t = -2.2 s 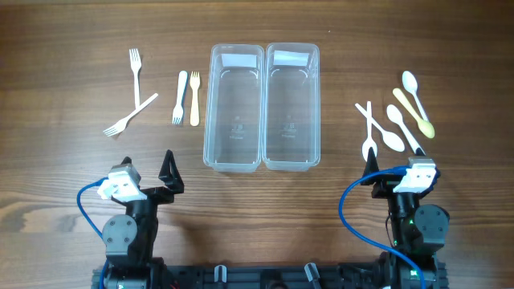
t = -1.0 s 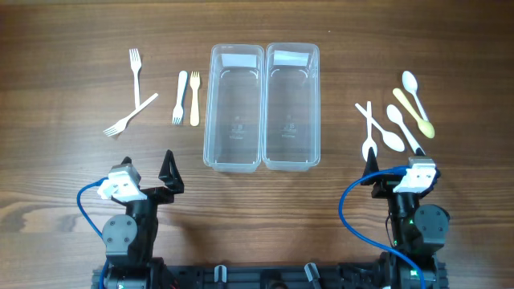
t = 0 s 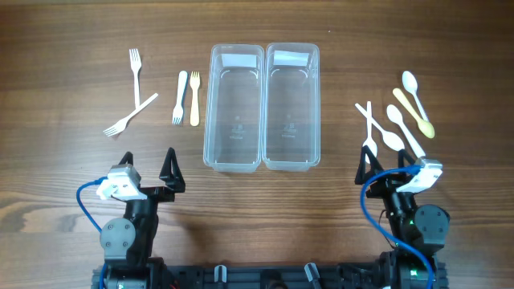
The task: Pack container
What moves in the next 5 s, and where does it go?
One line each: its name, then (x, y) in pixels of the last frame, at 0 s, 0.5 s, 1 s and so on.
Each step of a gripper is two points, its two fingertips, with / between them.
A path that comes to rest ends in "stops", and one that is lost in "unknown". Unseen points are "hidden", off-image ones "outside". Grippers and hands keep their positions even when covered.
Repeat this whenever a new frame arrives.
white plastic spoon: (383, 130) (383, 130) (383, 130) (383, 130) (383, 130) (383, 130) (383, 130) (385, 129) (389, 129) (394, 73) (331, 90)
robot's left gripper: (131, 153)/(170, 149) (134, 154)/(173, 149) (118, 124)/(161, 114) (120, 107)/(163, 98) stops
robot's right gripper: (366, 147)/(397, 151) (360, 140)/(391, 143) (365, 80)/(401, 89) (369, 97)/(407, 96) (372, 122)/(399, 118) (373, 127)/(394, 123) (375, 129)/(388, 126) (378, 126)/(388, 125) (387, 126)/(388, 126) (389, 64)/(390, 64) (303, 80)/(304, 80)

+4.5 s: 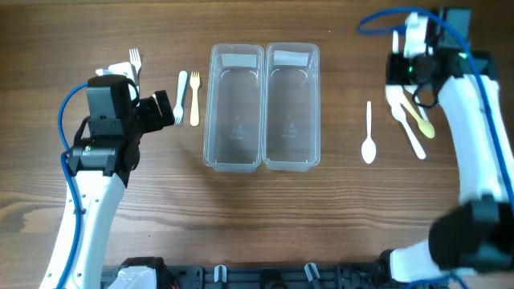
white plastic spoon: (394, 73) (331, 90) (296, 106) (300, 116) stops
white plastic spoon: (369, 136) (369, 136) (369, 136) (369, 136) (369, 136) (369, 136) (370, 137) (356, 111) (318, 91) (289, 125) (288, 132)
robot's right gripper: (389, 64)/(390, 64) (303, 80)/(304, 80) (284, 95)/(303, 95) (359, 69)/(387, 72) (362, 99)/(387, 102) (358, 119)/(375, 120) (368, 127)/(372, 127) (371, 96)/(372, 96) (304, 87)/(305, 87) (298, 93)/(322, 89) (394, 77)/(429, 79)

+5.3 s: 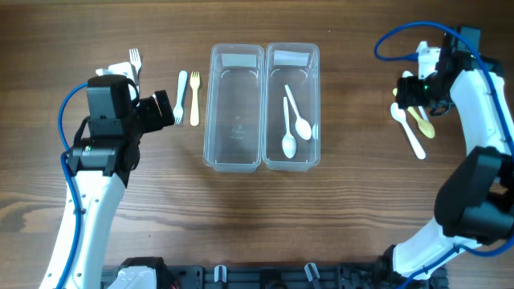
white plastic spoon: (288, 132) (288, 132) (288, 132) (288, 132) (288, 132) (295, 129) stops
white spoon with wide handle: (407, 129) (404, 130) (400, 131) (391, 126) (325, 90) (286, 120) (280, 129) stops
robot's right gripper: (397, 101)/(427, 99) (385, 127)/(405, 125) (389, 128)/(403, 127) (390, 126)/(391, 126) (318, 75)/(320, 75) (282, 92)/(296, 90) (380, 67)/(410, 71) (414, 95)/(439, 94) (402, 117)/(420, 115) (399, 123)/(416, 121) (401, 124)/(416, 122)

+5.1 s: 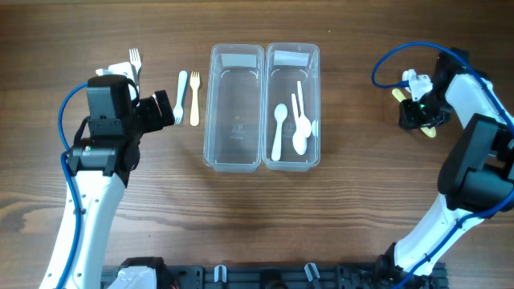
yellow plastic spoon: (416, 115) (416, 115) (415, 115) (413, 116) (399, 95) (380, 66) (312, 63) (287, 91) (280, 99) stops
robot's right gripper: (401, 124)/(416, 122) (403, 115)/(420, 112) (404, 111)/(420, 108) (401, 118)/(416, 115) (406, 121)/(407, 121) (386, 83)/(387, 84) (303, 79)/(304, 79) (299, 69)/(325, 66) (424, 50)/(464, 54) (407, 98)/(435, 93) (409, 92)/(436, 87)

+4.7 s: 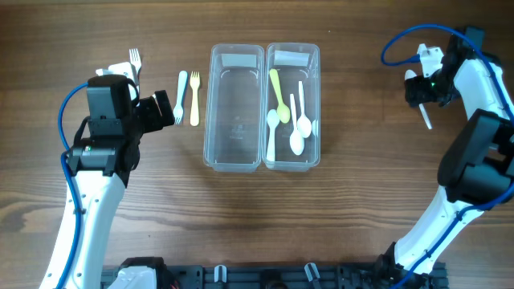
translucent white spoon: (417, 96) (417, 96) (418, 96) (410, 95) (342, 80) (299, 78) (290, 95) (282, 112) stops
robot's left gripper: (120, 107)/(163, 99) (120, 107)/(163, 99) (120, 107)/(163, 99) (120, 107)/(163, 99) (120, 107)/(163, 99) (120, 107)/(163, 99) (120, 107)/(163, 98) (147, 112)/(186, 106) (148, 95)/(185, 85) (156, 89)/(189, 87) (163, 93)/(188, 93)
robot's right gripper: (407, 97)/(436, 92) (407, 95)/(433, 91) (411, 100)/(421, 100) (407, 96)/(407, 97) (349, 51)/(350, 51) (278, 97)/(285, 96) (321, 56)/(351, 56) (426, 41)/(466, 62) (420, 49)/(457, 70) (417, 52)/(454, 73) (414, 53)/(451, 75)

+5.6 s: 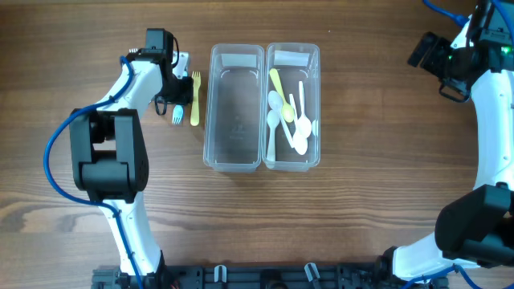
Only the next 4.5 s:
white plastic spoon: (303, 113) (303, 113) (303, 113) (303, 113) (303, 113) (303, 113) (303, 113) (303, 113) (305, 114) (325, 117)
white plastic spoon: (298, 128) (298, 128) (298, 128) (298, 128) (298, 128) (298, 128) (298, 128) (298, 128) (300, 129) (319, 131)
white spoon with wide handle: (272, 136) (272, 136) (272, 136) (272, 136) (272, 136) (272, 136) (272, 136) (272, 136) (275, 137) (294, 139)
yellow plastic spoon: (283, 97) (283, 97) (283, 97) (283, 97) (283, 97) (283, 97) (283, 97) (284, 97) (285, 98) (305, 100)
translucent white spoon: (280, 116) (280, 116) (280, 116) (280, 116) (280, 116) (280, 116) (280, 116) (280, 116) (283, 116) (302, 118)
light blue plastic fork: (180, 99) (181, 96) (191, 96) (215, 102) (239, 108) (253, 112) (253, 112) (253, 112) (256, 112) (276, 116)
yellow plastic fork: (194, 98) (195, 98) (195, 98) (195, 98) (195, 98) (195, 98) (194, 98) (204, 95) (207, 95) (226, 93)
clear plastic container: (234, 108) (234, 108) (234, 108) (234, 108) (234, 108) (234, 108) (234, 108) (234, 108) (238, 108) (258, 112)
clear plastic container: (292, 107) (292, 107) (292, 107) (292, 107) (292, 107) (292, 107) (292, 107) (292, 107) (295, 108) (316, 110)
robot's left gripper: (179, 98)/(188, 99) (180, 109)/(181, 109) (205, 77)/(206, 77) (225, 93)/(256, 95) (167, 87)/(201, 80) (172, 105)/(195, 100) (187, 102)/(198, 100) (193, 103)/(193, 103) (200, 101)/(204, 101) (213, 105)/(224, 106)

